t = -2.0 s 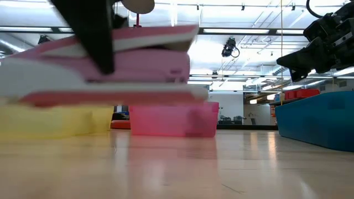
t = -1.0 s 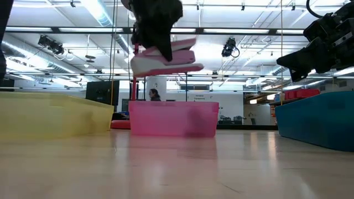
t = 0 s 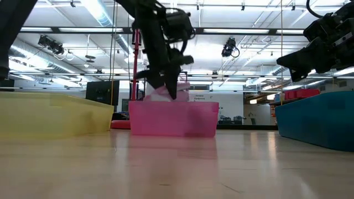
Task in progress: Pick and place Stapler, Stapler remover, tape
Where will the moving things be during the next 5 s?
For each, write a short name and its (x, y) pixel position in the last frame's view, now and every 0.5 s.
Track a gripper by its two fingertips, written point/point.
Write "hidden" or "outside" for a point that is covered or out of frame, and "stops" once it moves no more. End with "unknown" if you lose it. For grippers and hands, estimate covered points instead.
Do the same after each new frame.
robot's left gripper: (166, 93)/(174, 92) (167, 111)/(175, 111) (168, 111)/(178, 110) (167, 104)/(180, 104) (170, 85)/(180, 84) (177, 82)/(180, 82) (187, 72)/(188, 72) (189, 65)/(189, 65) (190, 66)/(190, 66) (181, 83)/(181, 83) (145, 73)/(145, 73)

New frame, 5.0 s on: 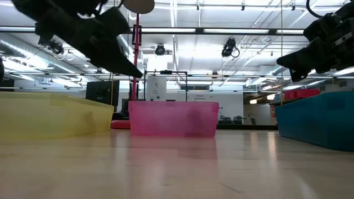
robot's left gripper: (145, 73)/(145, 73) (123, 64)/(123, 64) (109, 51)/(109, 51) (100, 46)/(100, 46) (93, 50)/(93, 50) (89, 49)/(89, 48) (82, 43)/(82, 43) (83, 45)/(81, 44) (84, 40)/(82, 39) stops

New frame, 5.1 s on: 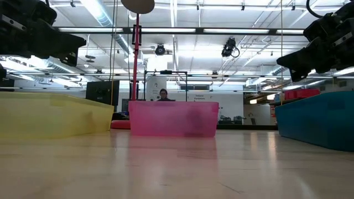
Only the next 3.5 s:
robot's right gripper: (278, 62)/(277, 63) (280, 48)/(279, 49) stops

